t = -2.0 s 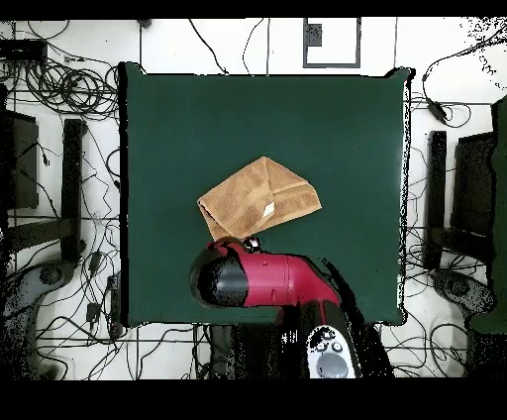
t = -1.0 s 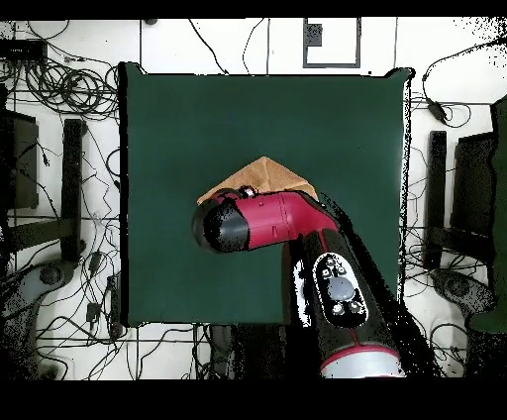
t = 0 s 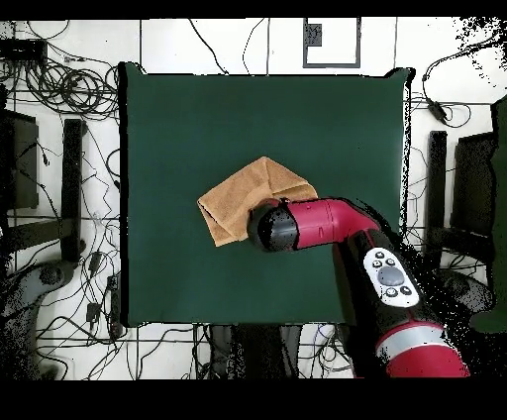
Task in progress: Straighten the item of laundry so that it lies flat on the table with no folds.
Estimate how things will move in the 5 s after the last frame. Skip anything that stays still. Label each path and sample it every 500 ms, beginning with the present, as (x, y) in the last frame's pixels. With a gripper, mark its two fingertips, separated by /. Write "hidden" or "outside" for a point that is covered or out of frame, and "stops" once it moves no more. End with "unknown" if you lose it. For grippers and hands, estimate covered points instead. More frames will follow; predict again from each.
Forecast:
tan towel: (255, 200) (255, 200) (255, 200) (255, 200) (255, 200) (254, 200) (254, 199) (249, 196) (237, 190) (225, 183) (222, 181)
gripper: (264, 208)/(279, 203) (257, 212)/(271, 207) (249, 211)/(262, 205) (248, 211)/(261, 206) (246, 209)/(259, 204) (254, 204)/(254, 204) (254, 203)/(254, 203) (248, 186)/(248, 186) (212, 156)/(212, 156) (178, 141)/(183, 138) (174, 121)/(189, 112)

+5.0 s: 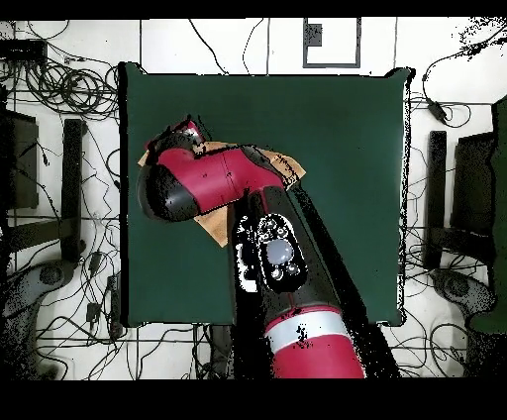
gripper: (174, 126)/(189, 117) (174, 110)/(190, 101) (196, 131)/(212, 123) (213, 150)/(228, 143) (221, 167)/(236, 161) (221, 177)/(236, 173) (220, 180)/(235, 177) (223, 174)/(238, 171) (218, 170)/(233, 166) (212, 173)/(227, 169) (208, 180)/(222, 176)

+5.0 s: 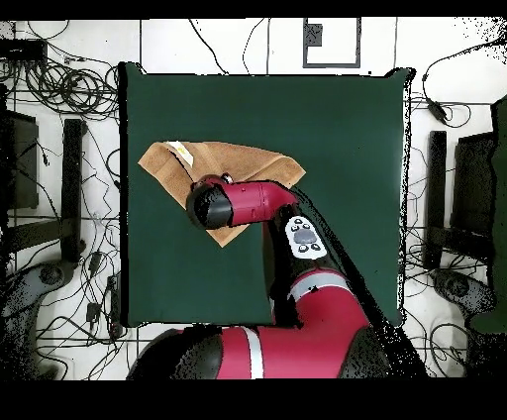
gripper: (209, 179)/(223, 175) (212, 179)/(215, 179) (214, 181)/(214, 181) (206, 184)/(220, 180) (206, 184)/(220, 180) (206, 184)/(220, 180) (206, 184)/(219, 180) (213, 181)/(213, 181) (213, 181)/(213, 181) (210, 165)/(210, 165) (202, 142)/(202, 142)

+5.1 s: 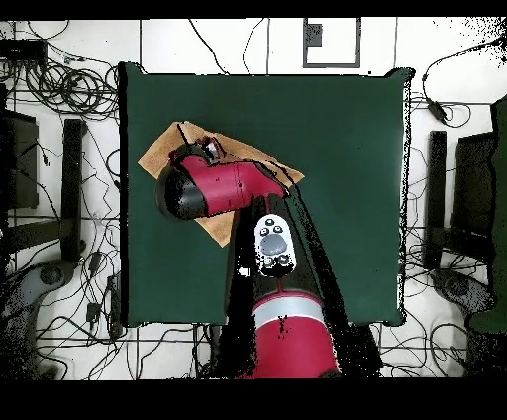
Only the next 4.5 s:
gripper: (202, 137)/(202, 137) (210, 129)/(210, 129) (221, 130)/(221, 130) (225, 123)/(225, 123) (221, 115)/(221, 115) (216, 119)/(224, 117) (215, 111)/(230, 108) (218, 93)/(235, 90) (241, 106)/(258, 104) (244, 127)/(261, 125)

